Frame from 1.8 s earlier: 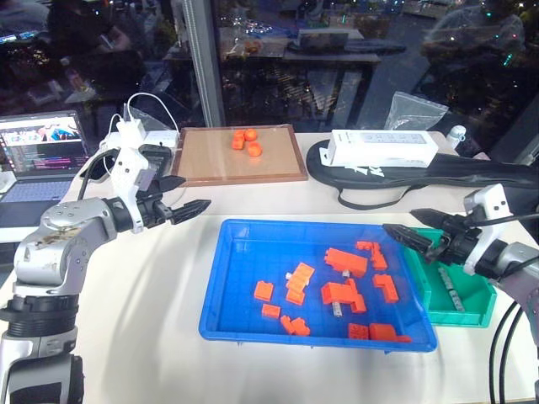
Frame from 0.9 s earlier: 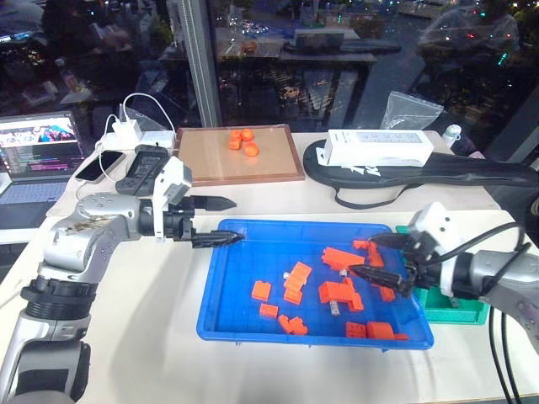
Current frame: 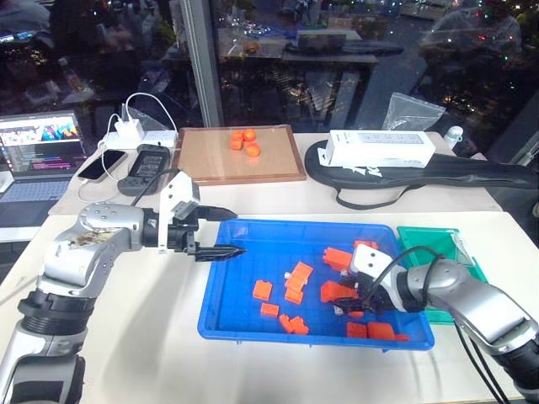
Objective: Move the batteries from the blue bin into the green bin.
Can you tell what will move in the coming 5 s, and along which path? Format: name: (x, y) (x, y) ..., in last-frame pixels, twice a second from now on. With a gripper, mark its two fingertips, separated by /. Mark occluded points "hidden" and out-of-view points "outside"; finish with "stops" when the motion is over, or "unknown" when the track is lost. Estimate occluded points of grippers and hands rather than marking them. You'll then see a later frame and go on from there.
stepped orange block: (341, 295) (318, 256) (272, 252) (245, 249) stops
gray battery: (335, 303) (335, 303) (335, 303) (339, 299) (361, 278) (382, 258) (427, 244) (429, 271) (430, 282) stops
left gripper: (246, 250)/(238, 215) (246, 252)/(237, 217) (244, 256)/(235, 220) (254, 260)/(248, 220) (256, 258)/(252, 219) (257, 256)/(256, 219) (264, 256)/(262, 219) (264, 258)/(261, 221) (262, 262)/(259, 225) (260, 265)/(257, 228) (260, 266)/(257, 229)
right gripper: (332, 302)/(339, 282) (307, 263)/(316, 243) (295, 267)/(303, 237) (319, 295)/(322, 260) (346, 281)/(351, 249) (374, 266)/(380, 239) (416, 251)/(427, 227) (422, 254)/(435, 224) (383, 262)/(394, 228) (348, 275)/(357, 241) (344, 277)/(351, 252)

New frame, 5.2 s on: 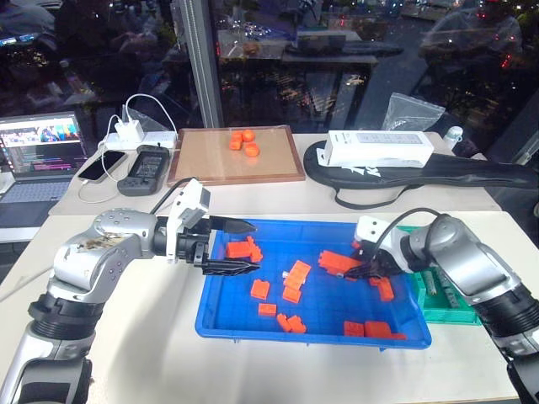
long orange block: (339, 264) (334, 280) (324, 307) (323, 312) stops
gray battery: (341, 267) (341, 267) (341, 267) (341, 267) (340, 266) (406, 238) (427, 268) (442, 277) hidden hidden hidden
flat orange block: (298, 275) (298, 275) (298, 275) (298, 275) (298, 275) (298, 275) (298, 275) (298, 275) (298, 275) (296, 278) (325, 271)
left gripper: (260, 267)/(257, 229) (259, 267)/(256, 230) (257, 268)/(254, 230) (257, 269)/(253, 231) (256, 273)/(252, 235) (257, 276)/(254, 237) (257, 280)/(255, 241) (250, 283)/(248, 244) (248, 288)/(245, 247) (244, 293)/(238, 252) (250, 291)/(247, 251)
right gripper: (344, 274)/(350, 255) (343, 282)/(349, 256) (341, 298)/(345, 263) (339, 284)/(349, 253) (336, 278)/(346, 255) (398, 250)/(411, 229) (426, 276)/(441, 250) (339, 261)/(344, 224) (312, 285)/(297, 249) (299, 288)/(289, 268) (328, 280)/(321, 261)

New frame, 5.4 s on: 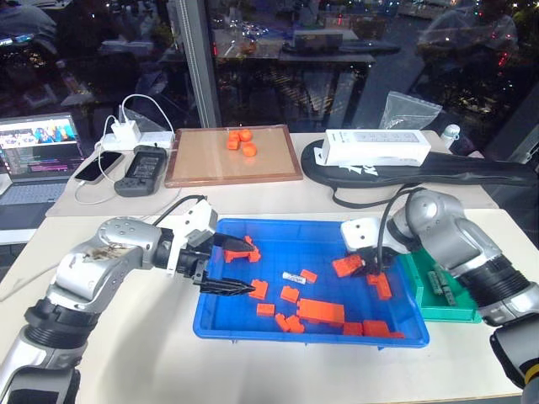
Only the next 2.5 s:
gray battery: (295, 278) (295, 278) (296, 274) (318, 247) (388, 267) (445, 282)
left gripper: (255, 289)/(254, 249) (251, 291)/(250, 252) (248, 293)/(245, 252) (253, 288)/(252, 247) (268, 265)/(264, 226) (278, 241)/(269, 205)
right gripper: (352, 274)/(346, 255) (299, 282)/(292, 244) (293, 285)/(288, 268) (313, 252)/(314, 242) (379, 263)/(387, 247) (428, 266)/(447, 237)

